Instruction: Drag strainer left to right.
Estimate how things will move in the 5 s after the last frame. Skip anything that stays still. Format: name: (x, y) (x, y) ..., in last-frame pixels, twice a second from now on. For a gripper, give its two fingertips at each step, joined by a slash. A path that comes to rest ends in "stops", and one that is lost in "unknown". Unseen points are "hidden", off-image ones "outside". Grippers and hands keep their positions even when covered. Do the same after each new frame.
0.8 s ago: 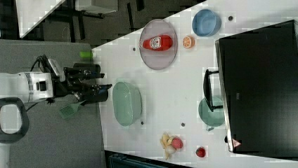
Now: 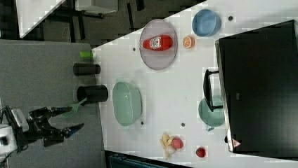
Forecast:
green oval strainer: (128, 103) (128, 103) (128, 103) (128, 103) (128, 103) (134, 103) (140, 103) (151, 101) (162, 99) (169, 99) (176, 99)
black robot gripper: (72, 109)/(84, 124) (89, 105)/(98, 121) (106, 102)/(112, 117) (122, 98)/(125, 113) (132, 97)/(134, 116) (137, 96)/(139, 115) (144, 94)/(146, 114) (156, 91)/(158, 112) (169, 88)/(169, 110) (178, 89)/(178, 110) (188, 89)/(187, 110)

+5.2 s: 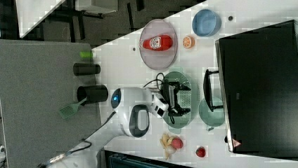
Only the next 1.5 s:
black robot gripper: (191, 89)/(191, 110) (154, 91)/(160, 112) (129, 102)/(137, 123) (110, 115)/(119, 137)

